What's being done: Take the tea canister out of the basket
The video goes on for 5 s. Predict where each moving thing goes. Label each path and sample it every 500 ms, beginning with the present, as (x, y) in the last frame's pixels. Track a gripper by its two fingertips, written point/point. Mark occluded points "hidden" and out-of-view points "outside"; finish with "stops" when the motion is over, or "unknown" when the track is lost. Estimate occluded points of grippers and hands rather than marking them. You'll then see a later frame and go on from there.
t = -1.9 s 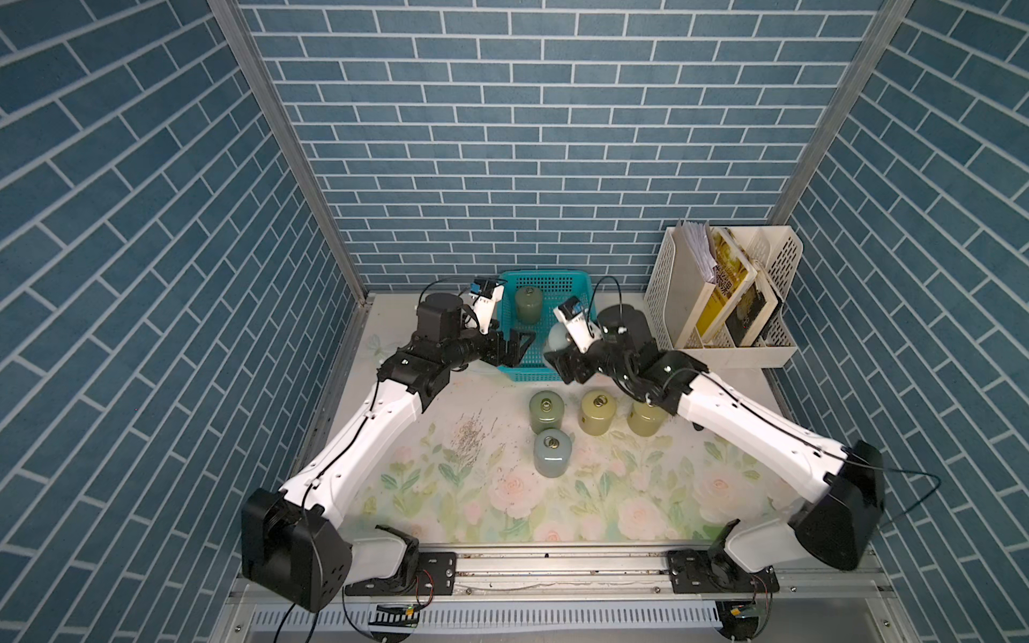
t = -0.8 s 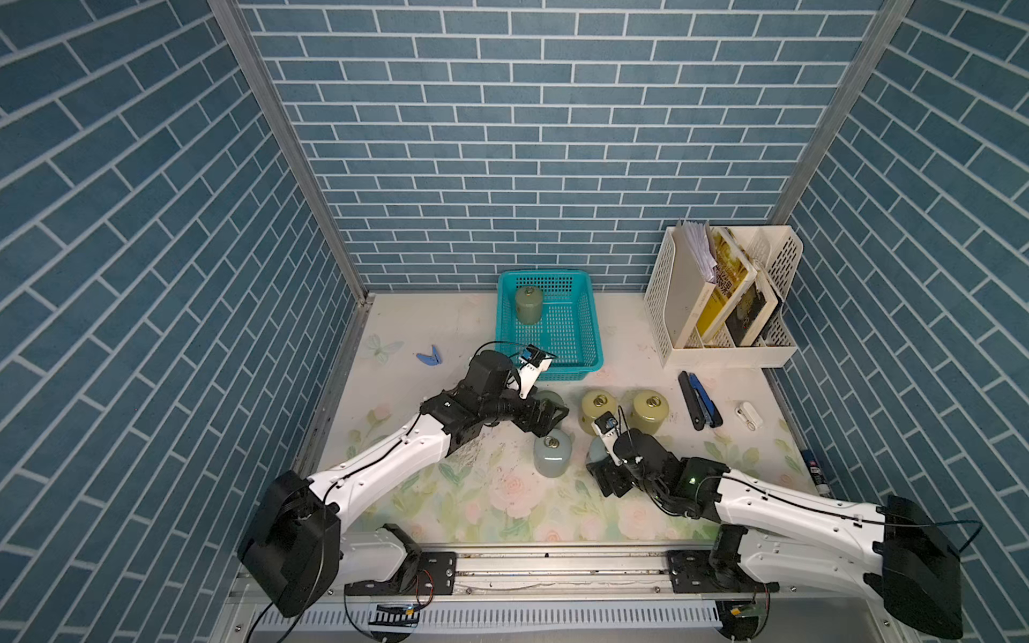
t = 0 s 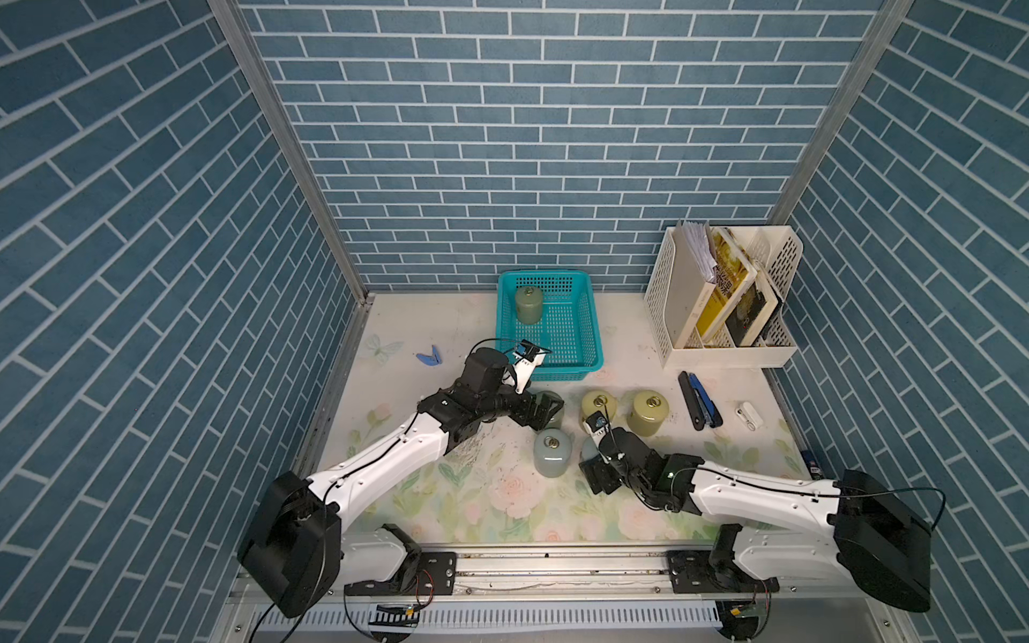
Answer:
olive green tea canister: (529, 302) (529, 302) (529, 302) (529, 302) (529, 302) (528, 302) (526, 301) (527, 301) (534, 313) (538, 329) (539, 333)
robot's left gripper: (531, 383)/(562, 404) (509, 354)/(544, 366) (487, 327)/(523, 330) (487, 330)/(524, 333) (486, 330)/(522, 333) (489, 330)/(525, 332) (493, 326)/(528, 328) (491, 322)/(526, 323) stops
robot's right gripper: (582, 465)/(612, 445) (581, 439)/(618, 419) (553, 337)/(592, 326) (530, 319)/(564, 309) (516, 309)/(546, 299) (515, 312)/(544, 302) (514, 307)/(542, 297) (516, 301)/(539, 293) (520, 310)/(543, 301) (522, 333)/(550, 319) (519, 322)/(547, 308)

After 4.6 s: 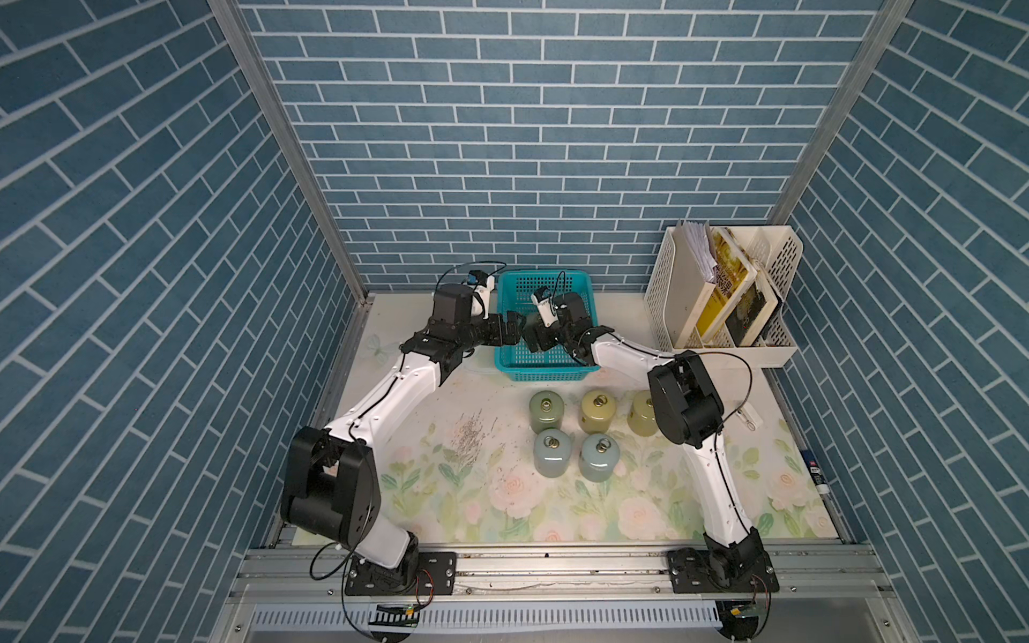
olive green tea canister: (539, 331) (539, 333) (539, 331) (546, 317) (580, 353) (638, 426) (651, 453) (648, 460) stops
robot's left gripper: (489, 317)/(525, 319) (489, 318)/(524, 319) (489, 322)/(524, 323) (484, 319)/(521, 322) (520, 337)/(556, 352) (564, 389)/(594, 419) (572, 412)/(602, 444) (566, 405)/(599, 434) (558, 399)/(592, 425) (487, 345)/(528, 352) (402, 362)/(442, 351)
robot's right gripper: (521, 333)/(550, 319) (519, 324)/(547, 310) (522, 334)/(546, 321) (528, 331)/(553, 317) (557, 340)/(589, 320) (621, 429)/(657, 416) (635, 450)/(672, 446) (632, 457)/(668, 455) (628, 453)/(671, 452) (660, 366)/(707, 375) (703, 361)/(747, 374)

